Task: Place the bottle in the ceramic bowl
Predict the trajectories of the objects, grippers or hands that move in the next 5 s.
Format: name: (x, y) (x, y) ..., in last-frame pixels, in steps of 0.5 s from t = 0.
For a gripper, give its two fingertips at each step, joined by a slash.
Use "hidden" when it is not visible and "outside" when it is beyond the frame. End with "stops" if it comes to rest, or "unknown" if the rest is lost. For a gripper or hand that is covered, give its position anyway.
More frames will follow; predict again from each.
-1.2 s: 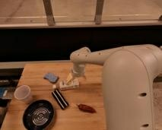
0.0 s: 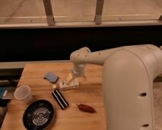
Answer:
clear plastic bottle with white cap: (68, 85) (68, 85) (68, 85) (68, 85) (68, 85) (68, 85) (69, 85) (71, 86) (73, 87) (66, 89) (57, 91)
robot's right gripper: (68, 83)/(83, 78) (68, 83)/(83, 78) (68, 83)/(83, 78) (62, 85)/(76, 78) (62, 87)/(74, 78) (63, 87)/(75, 79) (64, 89)/(75, 81) (68, 87)/(72, 84) (71, 86)/(72, 85) (70, 84)/(71, 83) (59, 86)/(60, 85)

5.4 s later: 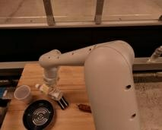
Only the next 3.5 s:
clear plastic bottle with white cap: (50, 92) (51, 96) (52, 99) (52, 100) (51, 101) (47, 105) (42, 111) (39, 114)
robot's right gripper: (50, 91)/(51, 90) (47, 93)/(48, 93) (50, 97)/(51, 96) (52, 99)/(53, 98) (51, 99)/(52, 99) (47, 104)/(48, 103) (40, 112)/(42, 109) (35, 120)/(44, 107)

